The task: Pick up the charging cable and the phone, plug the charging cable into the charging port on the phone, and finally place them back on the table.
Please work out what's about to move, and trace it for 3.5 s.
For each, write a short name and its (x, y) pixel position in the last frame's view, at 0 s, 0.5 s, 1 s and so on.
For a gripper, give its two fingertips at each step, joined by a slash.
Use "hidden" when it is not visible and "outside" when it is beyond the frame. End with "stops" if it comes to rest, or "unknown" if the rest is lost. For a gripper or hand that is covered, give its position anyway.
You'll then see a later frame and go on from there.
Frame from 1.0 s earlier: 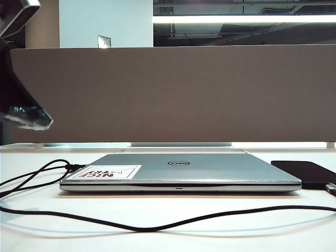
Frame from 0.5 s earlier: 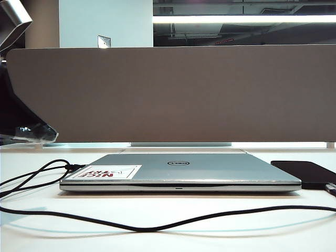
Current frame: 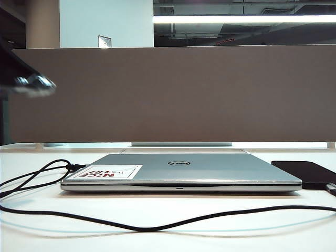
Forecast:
robot's left gripper: (48, 87)/(49, 86) outside outside stops

